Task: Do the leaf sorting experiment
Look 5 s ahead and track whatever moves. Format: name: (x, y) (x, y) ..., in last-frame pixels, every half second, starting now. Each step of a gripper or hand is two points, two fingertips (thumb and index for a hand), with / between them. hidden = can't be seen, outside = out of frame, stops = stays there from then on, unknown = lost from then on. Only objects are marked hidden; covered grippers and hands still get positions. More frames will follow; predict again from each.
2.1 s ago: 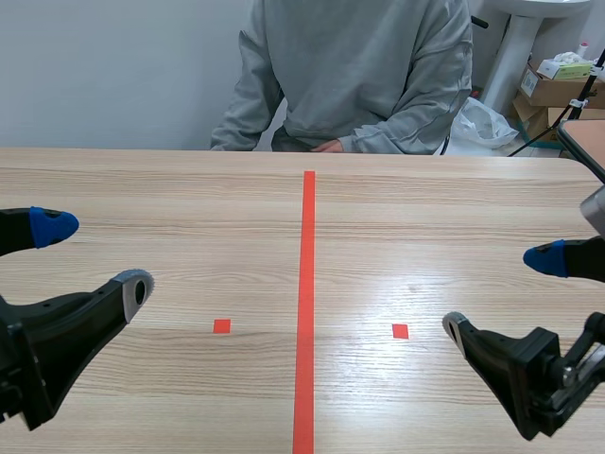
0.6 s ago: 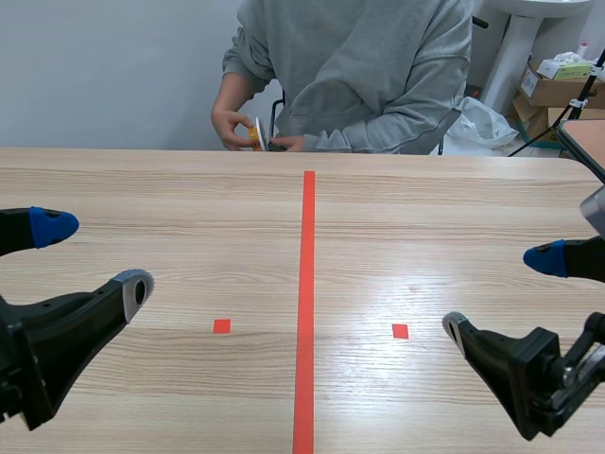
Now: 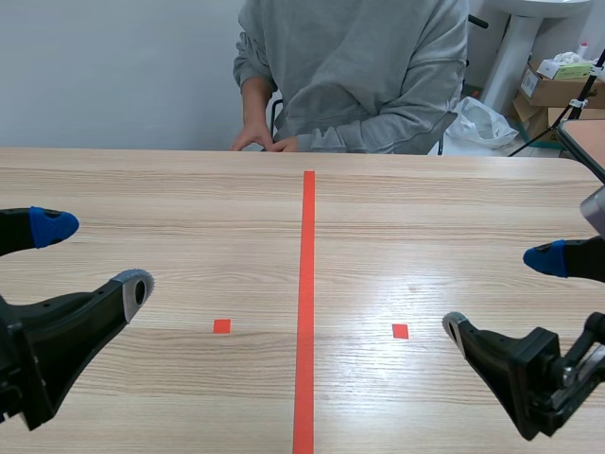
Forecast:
ginkgo leaf card on yellow brick: hidden (274, 90) (303, 295) stops
hand on the left: (270, 149)/(240, 156) (303, 94)/(257, 128) (347, 301)/(264, 309) (365, 221)/(290, 235) (351, 102)/(356, 120) (378, 70)/(378, 87) (405, 64)/(403, 77) (427, 59)/(423, 69) outside outside outside
hand on the right: (269, 149)/(268, 159) outside outside outside outside (396, 86)/(405, 98) (499, 62)/(516, 65) (567, 50)/(590, 48) (498, 86)/(516, 90) (429, 122)/(442, 131) (370, 152)/(380, 165)
robot's right gripper: (449, 309)/(524, 254) (449, 309)/(524, 254) (449, 309)/(524, 254) (449, 309)/(524, 254) (449, 309)/(524, 254) (449, 309)/(524, 254) (449, 309)/(524, 254) (449, 309)/(524, 254) (461, 270)/(532, 209) (449, 228)/(506, 172) (376, 257)/(413, 199)

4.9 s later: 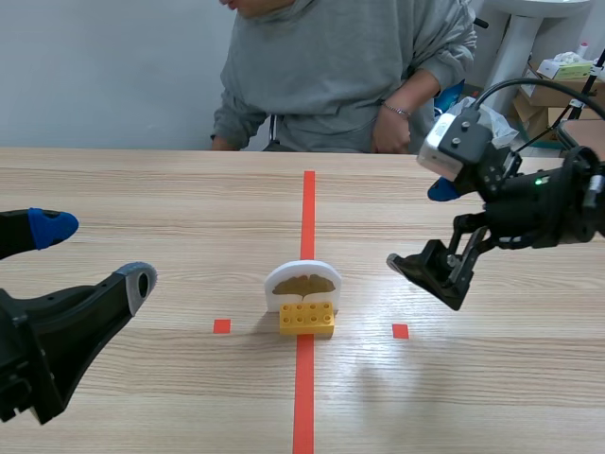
ginkgo leaf card on yellow brick: (303, 297) (303, 297) (303, 297) (303, 295) (303, 291) (303, 288) (347, 250) (447, 224) (566, 222) (571, 246) (557, 253)
hand on the left: outside outside outside (212, 43)/(192, 61) (187, 69)/(174, 77) (164, 134)/(144, 138) (255, 160)/(238, 169) outside outside outside outside
hand on the right: (373, 151)/(383, 165) (358, 155)/(369, 169) (350, 158)/(362, 172) (278, 78)/(278, 88) (237, 18)/(231, 26) (272, 15)/(258, 29) (346, 101)/(338, 114) outside outside outside outside
robot's right gripper: (390, 251)/(429, 192) (315, 285)/(348, 226) (286, 294)/(323, 238) (295, 277)/(319, 242) (303, 267)/(311, 256) (304, 270)/(307, 266) (332, 236)/(335, 233) (468, 190)/(473, 189) (577, 203)/(583, 202) (582, 226)/(587, 226) (554, 236)/(572, 237)

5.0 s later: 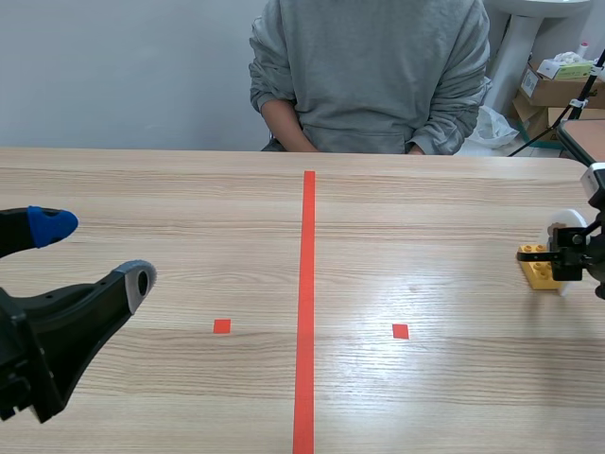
fern leaf card on red brick: hidden hidden hidden hidden (338, 87) (302, 232) (305, 250) stops
hand on the left: outside outside outside outside (330, 87)/(339, 103) (328, 245)/(281, 259) (330, 261)/(282, 270) (313, 141)/(276, 141) outside outside outside
robot's right gripper: (554, 236)/(572, 237) (530, 236)/(599, 236) (563, 217)/outside (473, 220)/(543, 177) (441, 246)/(498, 197) (442, 275)/(499, 224) stops

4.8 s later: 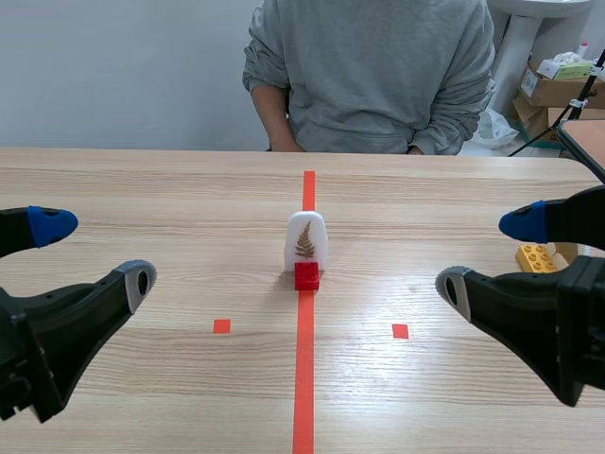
fern leaf card on red brick: (305, 250) (305, 250) (305, 250) (305, 250) (305, 250) (305, 250) (306, 250) (306, 251) (297, 239) (256, 215) (123, 169)
robot's left gripper: (85, 229)/(154, 272) (88, 208)/(156, 264) (130, 222)/(178, 279) (194, 228)/(236, 276) (264, 229)/(308, 272) (283, 226)/(328, 266) (296, 228)/(335, 264) (314, 238)/(325, 248) (320, 243)/(320, 244) (264, 197)/(265, 197) (117, 151)/(117, 151)

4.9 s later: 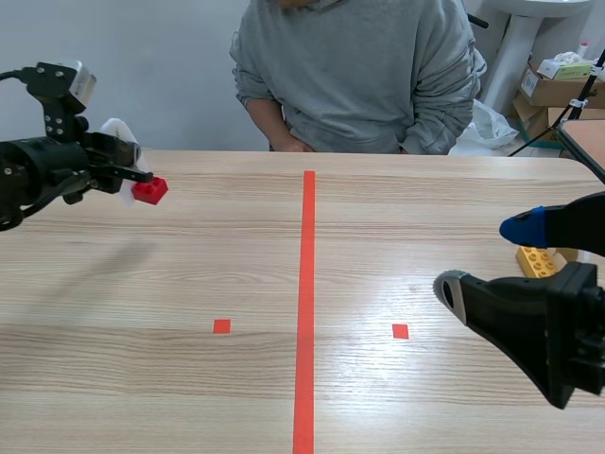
fern leaf card on red brick: (130, 165) (96, 185) (62, 206) (41, 222) (41, 230) stops
large green compound leaf card on yellow brick: hidden hidden hidden hidden hidden hidden hidden hidden hidden (273, 26) (287, 115)
hand on the left: (314, 152)/(301, 163) outside outside outside outside outside outside outside outside (283, 57)/(292, 61) (276, 113)/(274, 126)
hand on the right: outside outside outside outside outside (340, 154)/(336, 166) outside outside outside (303, 59)/(298, 53) (308, 151)/(310, 153)
robot's left gripper: (137, 153)/(137, 153) (58, 167)/(59, 167) (42, 187)/(43, 187) (44, 215)/(44, 215) (9, 210)/(67, 215) (28, 184)/(99, 193) (27, 151)/(101, 181) (102, 194)/(168, 235) (45, 227)/(112, 263) (51, 231)/(114, 271) (53, 232)/(115, 273)
robot's right gripper: (439, 274)/(499, 225) (439, 274)/(499, 225) (439, 272)/(499, 223) (438, 262)/(499, 214) (438, 261)/(499, 213) (439, 264)/(500, 215) (439, 264)/(500, 215) (440, 266)/(501, 216) (440, 266)/(501, 216) (452, 287)/(512, 241) (456, 287)/(515, 242)

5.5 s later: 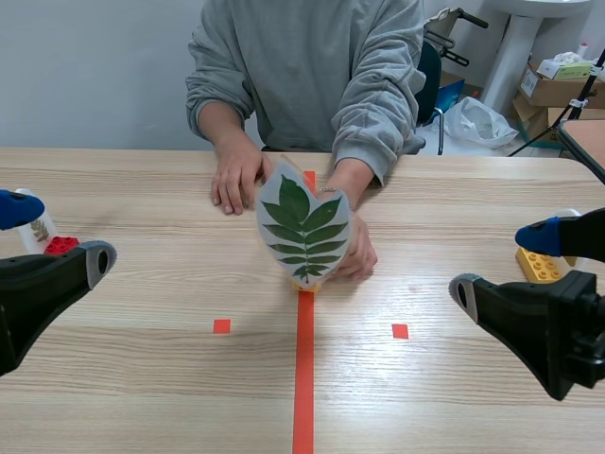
hand on the left: (268, 183)/(251, 206) (268, 182)/(253, 206) (268, 181)/(253, 202) (289, 162)/(277, 173) (302, 152)/(293, 161) stops
hand on the right: (313, 266)/(324, 277) (321, 266)/(342, 283) (325, 127)/(334, 142) (355, 92)/(361, 108) (388, 144)/(396, 158) (397, 152)/(402, 162) stops
robot's left gripper: (51, 217)/(114, 257) (49, 210)/(113, 249) (50, 213)/(114, 252) (50, 213)/(114, 252) (50, 213)/(114, 252) (50, 213)/(114, 252) (59, 226)/(120, 279) (94, 220)/(143, 277) (159, 233)/(190, 280) (244, 241)/(269, 286) (294, 242)/(320, 286)

